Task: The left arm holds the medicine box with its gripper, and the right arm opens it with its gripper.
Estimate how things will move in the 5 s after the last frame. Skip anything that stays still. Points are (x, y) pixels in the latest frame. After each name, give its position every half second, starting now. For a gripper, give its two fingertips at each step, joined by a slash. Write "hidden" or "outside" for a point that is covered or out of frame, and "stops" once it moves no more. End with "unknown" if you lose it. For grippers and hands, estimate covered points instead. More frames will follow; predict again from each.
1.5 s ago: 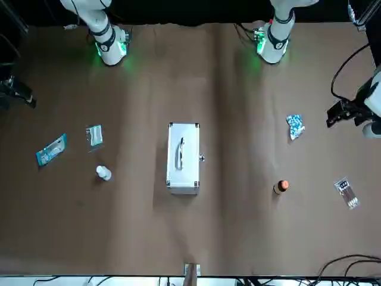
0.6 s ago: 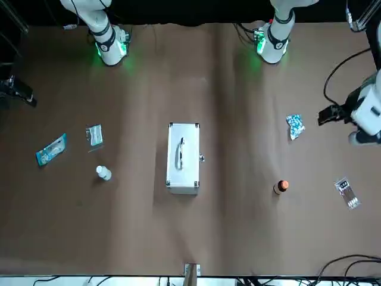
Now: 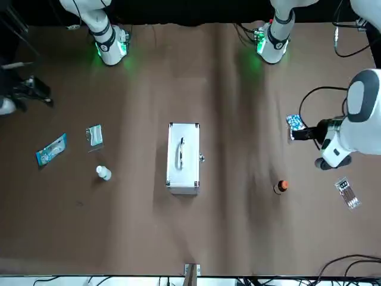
left gripper: (52, 107)/(53, 102) (69, 108)/(70, 103) (85, 109)/(87, 105) (103, 110)/(103, 105) (133, 125)/(133, 120) (162, 135)/(163, 131) (178, 141)/(180, 138) (182, 144)/(186, 142) (182, 146)/(188, 145) (180, 148)/(188, 148) (180, 149)/(187, 148)
right gripper: (292, 133)/(293, 138) (274, 144)/(277, 150) (257, 154)/(260, 161) (241, 159)/(245, 165) (222, 161)/(224, 167) (213, 160)/(215, 166) (205, 157)/(206, 163) (200, 156)/(201, 162) stops

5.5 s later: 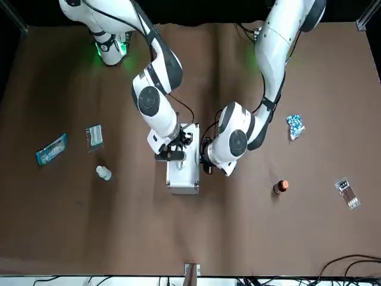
silver medicine box: (183, 158) (183, 158) (182, 158) (181, 155) (177, 155) (176, 155) stops
left gripper: (181, 149)/(184, 149) (181, 149)/(183, 149) (178, 147)/(180, 147) (170, 144)/(172, 142) (155, 146)/(155, 143) (151, 152)/(151, 149) (148, 159)/(148, 156) (146, 159)/(146, 156) (146, 159)/(146, 154) (143, 151)/(143, 145) (96, 149)/(96, 144)

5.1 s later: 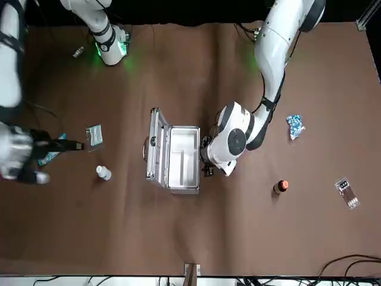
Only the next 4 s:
left gripper: (84, 148)/(84, 144) (45, 124)/(46, 119) (46, 108)/(48, 104) (41, 103)/(42, 98) (39, 103)/(41, 99) (39, 104)/(41, 99) (38, 103)/(40, 99) (36, 103)/(38, 98) (34, 103)/(36, 98)
right gripper: (200, 157)/(201, 163) (211, 163)/(214, 170) (237, 164)/(241, 170) (268, 164)/(272, 171) (295, 157)/(300, 164) (313, 143)/(316, 151) (319, 136)/(321, 143) (321, 132)/(323, 139) (323, 127)/(326, 134)

